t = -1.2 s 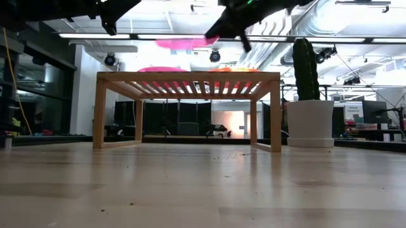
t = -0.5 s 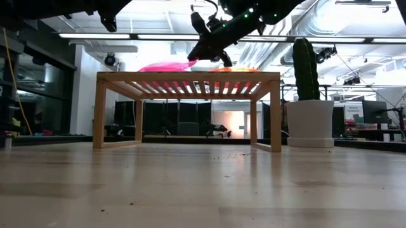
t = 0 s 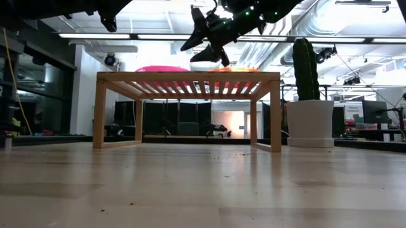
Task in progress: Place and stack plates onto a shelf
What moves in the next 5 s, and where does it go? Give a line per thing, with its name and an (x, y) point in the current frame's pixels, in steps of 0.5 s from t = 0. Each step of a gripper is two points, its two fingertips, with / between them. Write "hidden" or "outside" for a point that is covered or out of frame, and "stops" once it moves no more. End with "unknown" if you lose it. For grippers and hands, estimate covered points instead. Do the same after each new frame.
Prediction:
robot's left gripper: outside (142, 6)/outside (144, 18)/(143, 13) (125, 48)/(125, 48) (127, 52)/(127, 52) (126, 67)/(126, 67) (119, 56)/(119, 56) (108, 60)/(108, 60) (107, 54)/(107, 54) stops
robot's right gripper: (183, 50)/(190, 60) (214, 53)/(221, 61) (254, 32)/(257, 40) (273, 37)/(273, 37) (301, 77)/(301, 77) (311, 90)/(311, 90) (313, 92)/(313, 92) (316, 46)/(316, 46) (316, 52)/(316, 52) stops

